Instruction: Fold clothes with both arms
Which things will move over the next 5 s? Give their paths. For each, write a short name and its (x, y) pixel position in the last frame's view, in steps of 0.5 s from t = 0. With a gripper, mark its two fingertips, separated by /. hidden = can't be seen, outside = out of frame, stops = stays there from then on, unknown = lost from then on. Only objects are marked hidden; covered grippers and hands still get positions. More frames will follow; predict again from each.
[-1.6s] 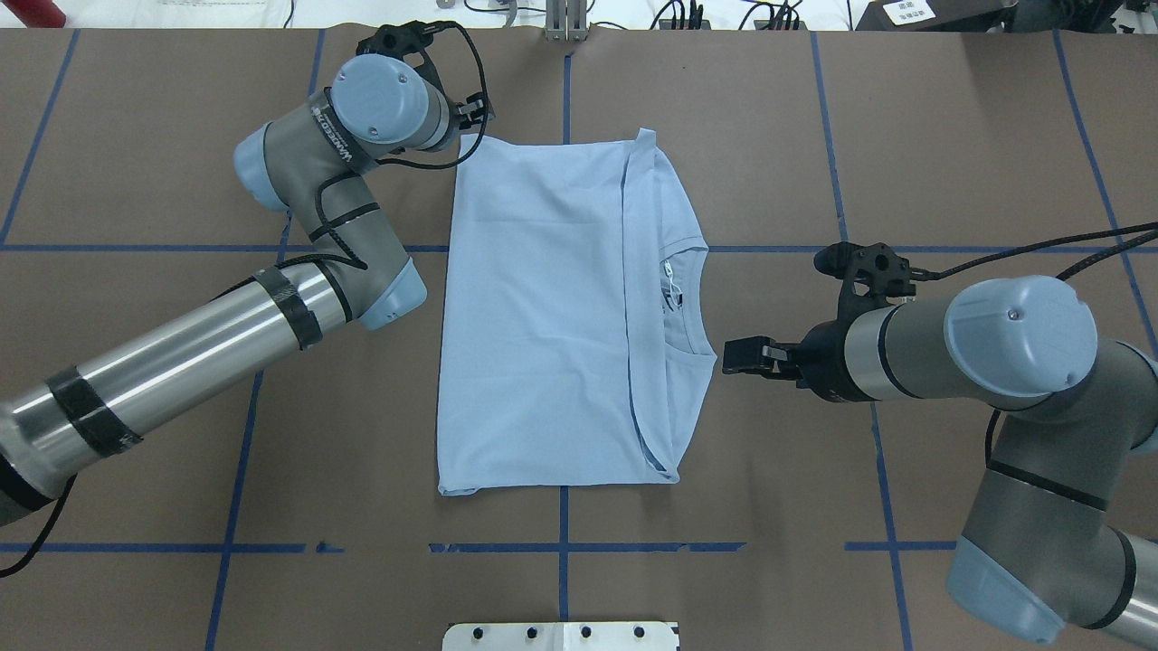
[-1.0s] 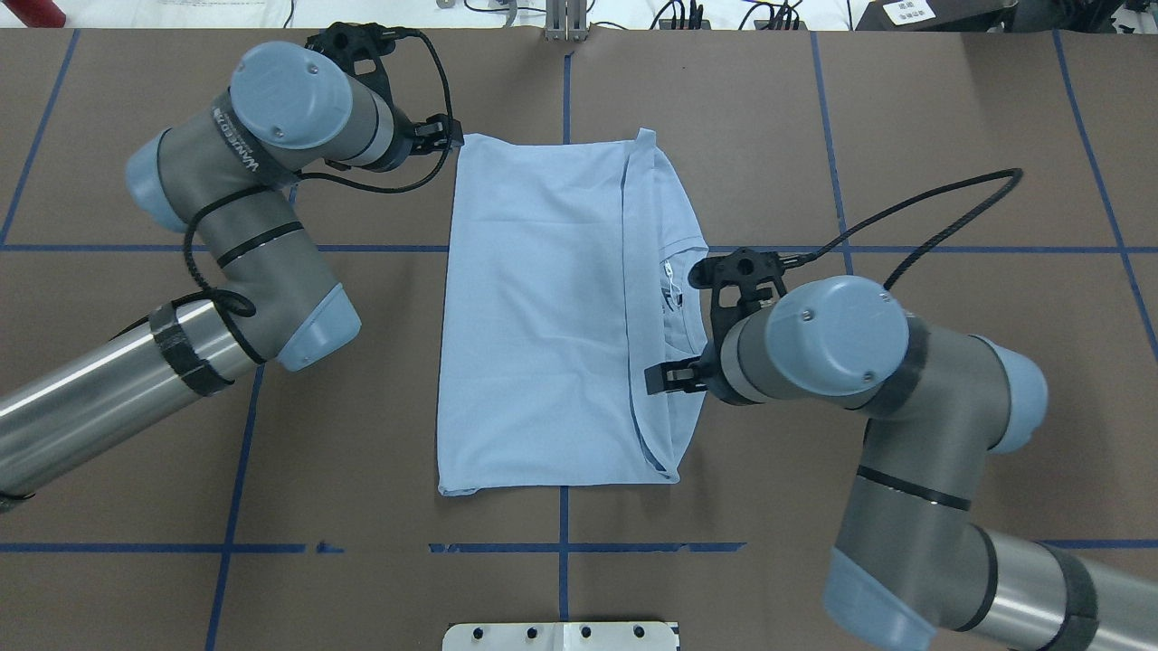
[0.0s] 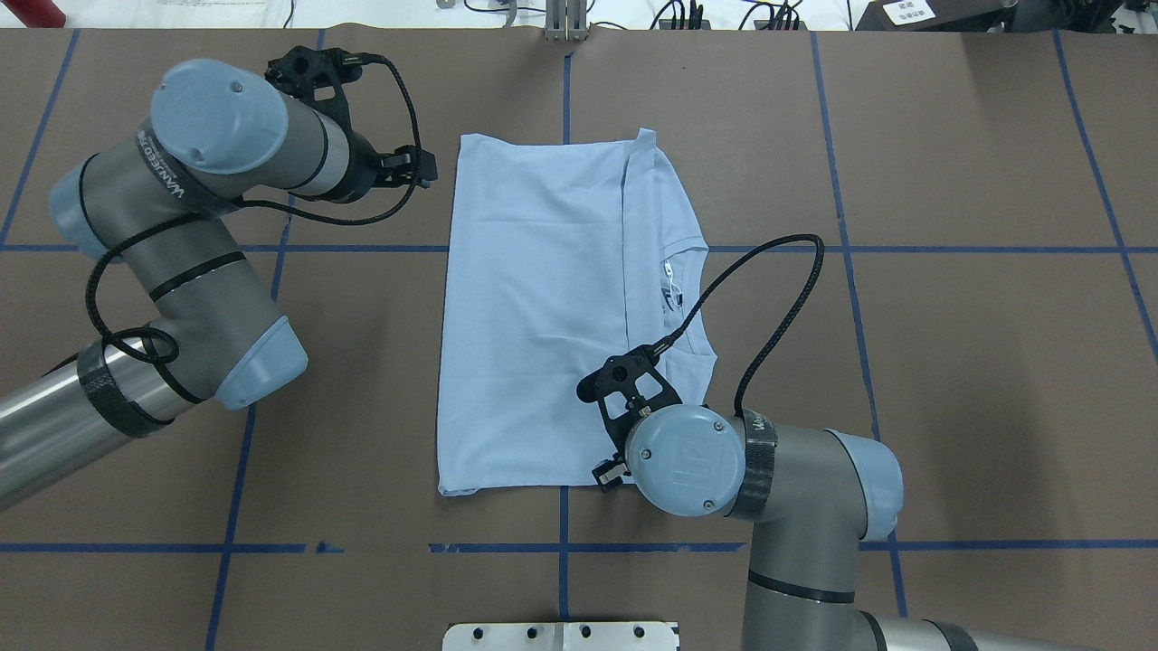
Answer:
light blue t-shirt: (566, 315) (566, 315) (566, 315) (567, 315) (569, 315) (589, 327) stops
robot's right gripper: (621, 461)/(672, 431) (637, 458)/(660, 443) (641, 454)/(660, 442) (656, 434)/(656, 433) (685, 427)/(685, 426) (743, 445)/(746, 444) (720, 422)/(775, 404) (674, 347)/(740, 328) (674, 340)/(738, 319) (682, 359)/(744, 337) (688, 363)/(750, 341)

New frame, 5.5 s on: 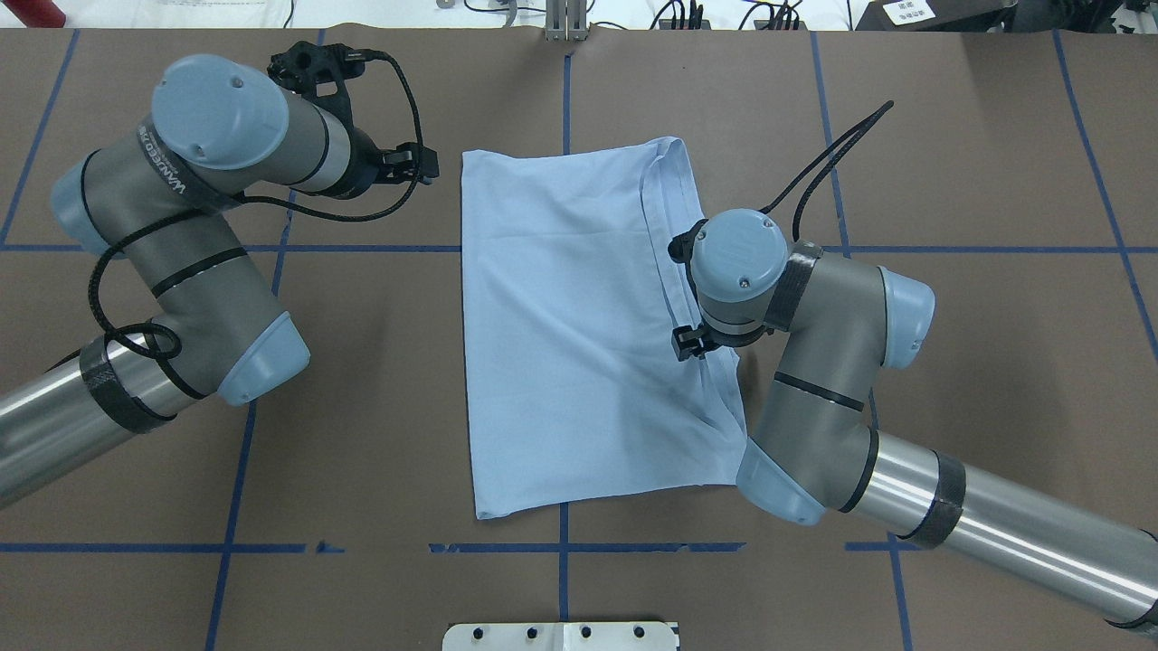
robot's left gripper: (358, 185)/(426, 176) (359, 185)/(426, 176) (360, 185)/(427, 176) (369, 190)/(436, 180) (376, 193)/(444, 183) (378, 192)/(446, 182) (378, 191)/(446, 181) (379, 191)/(447, 181) (381, 190)/(449, 180) (384, 188)/(451, 179) (393, 227)/(459, 210)
robot's right gripper: (702, 353)/(764, 330) (723, 349)/(785, 325) (740, 333)/(802, 310) (705, 299)/(770, 278) (655, 269)/(718, 249) (661, 239)/(721, 219) (664, 237)/(722, 217) (666, 239)/(724, 219) (681, 227)/(740, 208) (697, 210)/(756, 190) (674, 207)/(735, 191)

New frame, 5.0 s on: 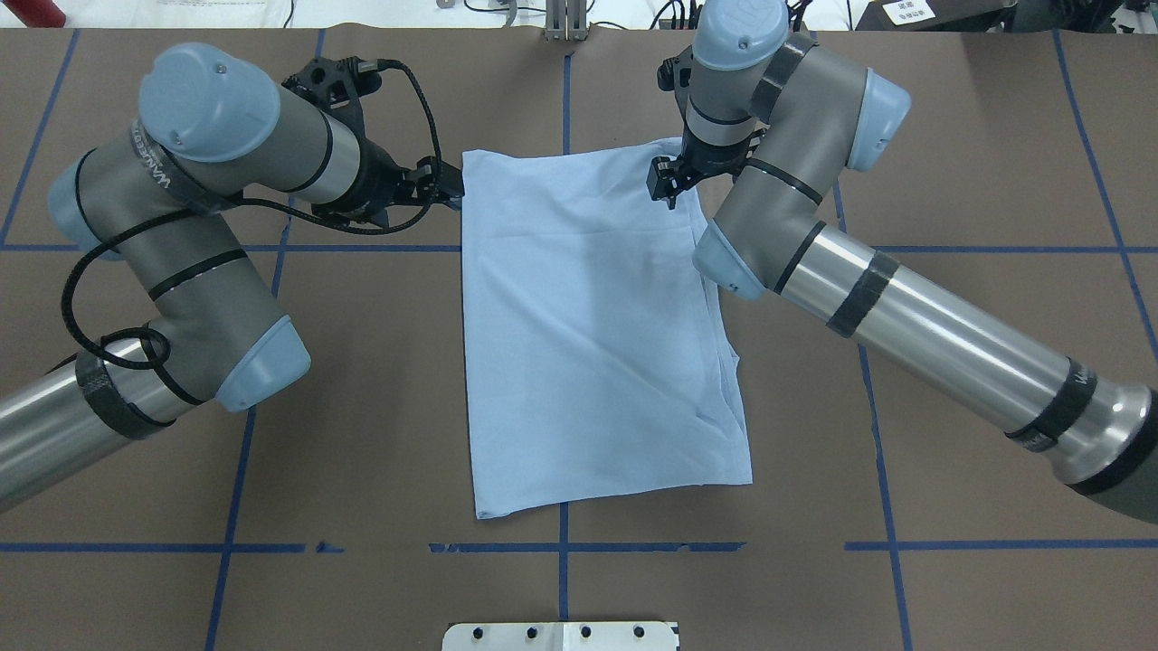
robot's left gripper: (392, 222)/(458, 206) (440, 374)/(503, 340) (464, 490)/(523, 446) (468, 525)/(526, 479) (462, 515)/(519, 472) (467, 513)/(518, 474) (468, 514)/(516, 478) (472, 518)/(518, 483) (488, 507)/(505, 494) (495, 501)/(496, 500) (487, 504)/(488, 503)
robot's right gripper: (674, 206)/(735, 189) (716, 252)/(783, 242) (742, 297)/(814, 296) (742, 311)/(814, 311) (742, 312)/(814, 311) (743, 312)/(815, 311) (742, 311)/(814, 311) (742, 311)/(813, 311) (742, 310)/(813, 310) (743, 310)/(815, 310) (725, 329)/(798, 337)

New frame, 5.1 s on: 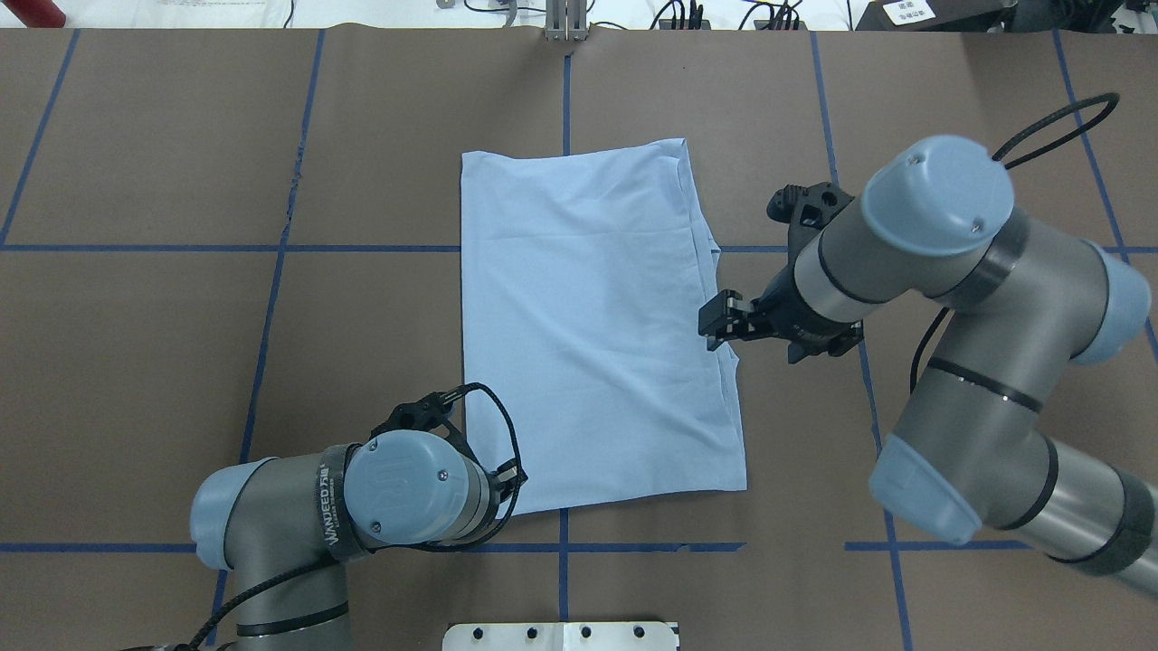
light blue t-shirt: (592, 331) (592, 331) (592, 331) (592, 331) (592, 331) (592, 331) (592, 332) (592, 335) (593, 338) (587, 356) (563, 430)
robot's left gripper: (487, 505)/(488, 504) (490, 505)/(491, 504) (492, 507)/(493, 506) (495, 507)/(496, 506) (497, 507)/(498, 506) (497, 507)/(499, 506) (497, 507)/(498, 506) (497, 507)/(498, 506) (496, 507)/(498, 506) (490, 523)/(491, 522) (454, 628)/(456, 627)
robot's right gripper: (712, 344)/(786, 355) (664, 416)/(735, 443) (659, 459)/(725, 490) (661, 453)/(725, 484) (668, 457)/(732, 488) (670, 459)/(734, 489) (674, 461)/(736, 490) (683, 470)/(712, 484) (685, 471)/(689, 473) (669, 472)/(673, 474) (659, 542)/(664, 544)

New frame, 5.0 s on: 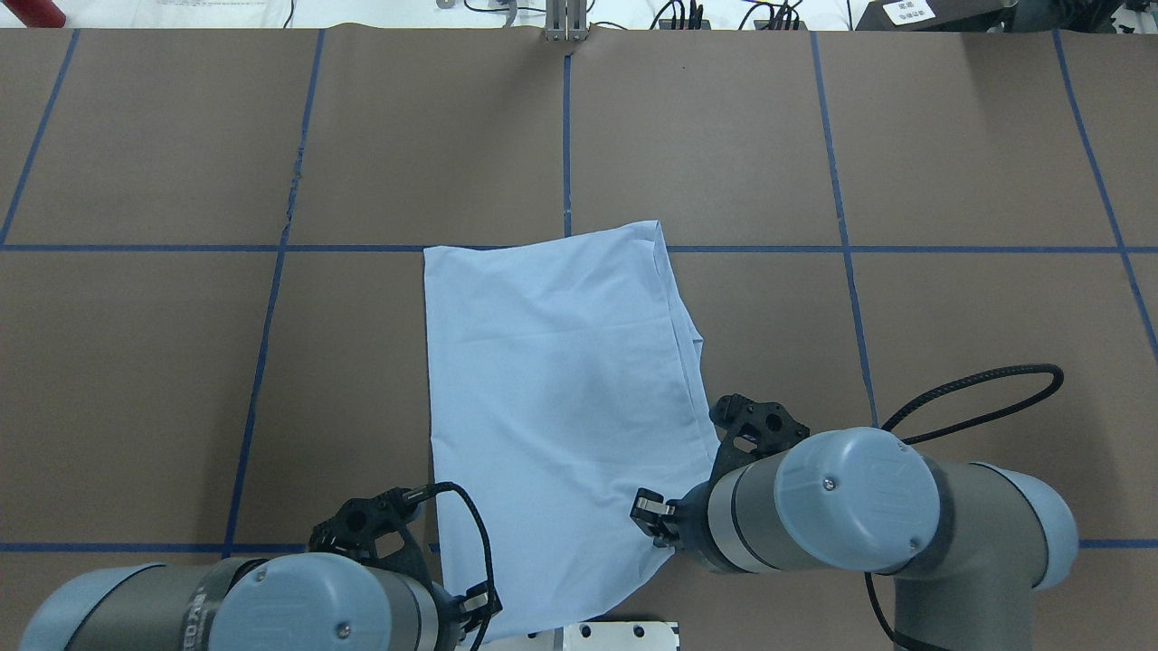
light blue t-shirt: (563, 430) (560, 414) (558, 397) (558, 374) (559, 351) (559, 342) stops
robot's left gripper: (456, 625)/(458, 624) (439, 621)/(442, 620) (435, 476)/(436, 475) (435, 388)/(436, 388) (449, 317)/(450, 316) (389, 197)/(418, 183) (357, 193)/(419, 169) (325, 189)/(389, 169) (313, 189)/(378, 170) stops
robot's right gripper: (659, 538)/(664, 540) (645, 555)/(650, 557) (629, 430)/(633, 432) (611, 338)/(614, 341) (598, 276)/(602, 278) (609, 191)/(640, 212) (601, 172)/(657, 206) (589, 251)/(653, 263) (600, 278)/(663, 280) (619, 265)/(682, 265) (659, 226)/(721, 222)

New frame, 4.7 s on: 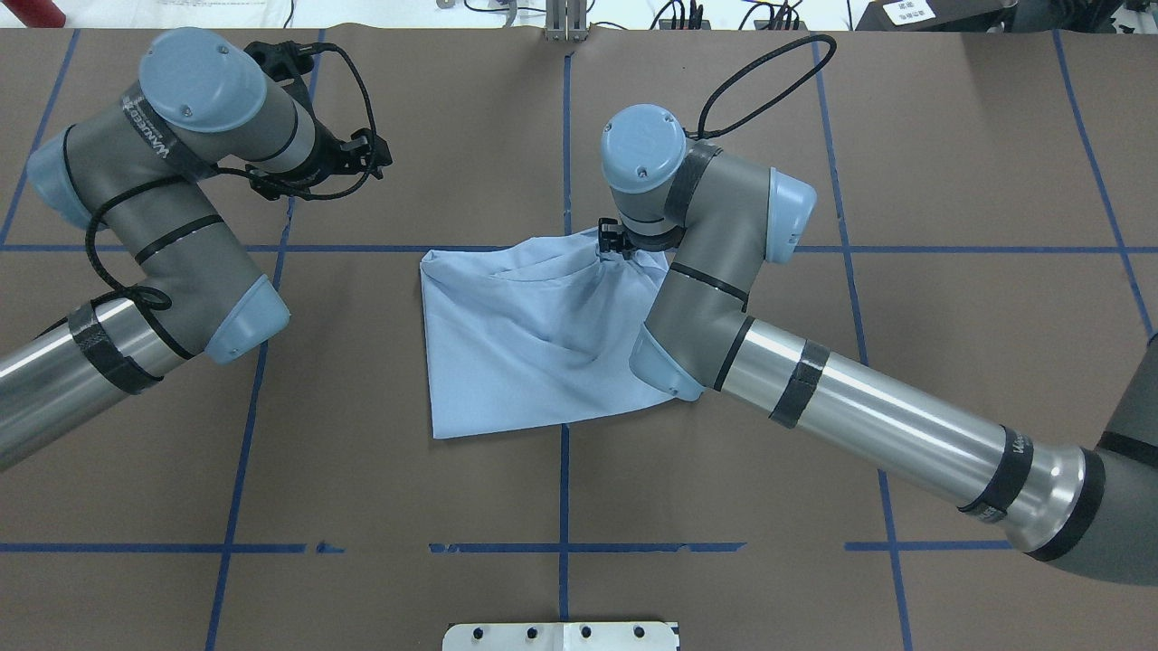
robot's left gripper: (312, 191)/(377, 172) (312, 192)/(377, 173) (202, 159)/(273, 153) outside/(20, 136) outside outside outside outside outside stops
robot's right gripper: (631, 254)/(693, 252) (678, 202)/(741, 197) (818, 138)/(887, 130) (1077, 155)/(1142, 145) outside outside outside outside outside outside outside

